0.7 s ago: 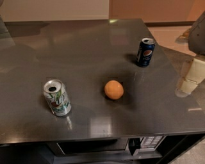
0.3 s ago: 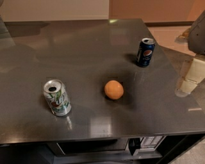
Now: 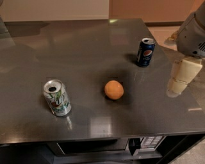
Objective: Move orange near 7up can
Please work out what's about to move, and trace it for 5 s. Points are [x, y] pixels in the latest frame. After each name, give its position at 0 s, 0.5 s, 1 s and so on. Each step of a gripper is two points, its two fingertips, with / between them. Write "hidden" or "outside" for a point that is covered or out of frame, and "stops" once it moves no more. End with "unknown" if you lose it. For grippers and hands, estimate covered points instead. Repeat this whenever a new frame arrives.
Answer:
orange: [114, 90] [114, 90] [114, 90] [114, 90] [114, 90] [113, 89] [113, 89] [110, 89] [101, 92] [94, 95] [89, 97]
robot gripper: [172, 94]/[167, 42] [157, 99]/[150, 50] [145, 103]/[138, 57] [134, 107]/[127, 63] [123, 111]/[116, 70] [119, 107]/[113, 74] [115, 102]/[110, 78] [110, 101]/[106, 81] [102, 103]/[97, 84] [95, 107]/[89, 86] [91, 109]/[85, 89]

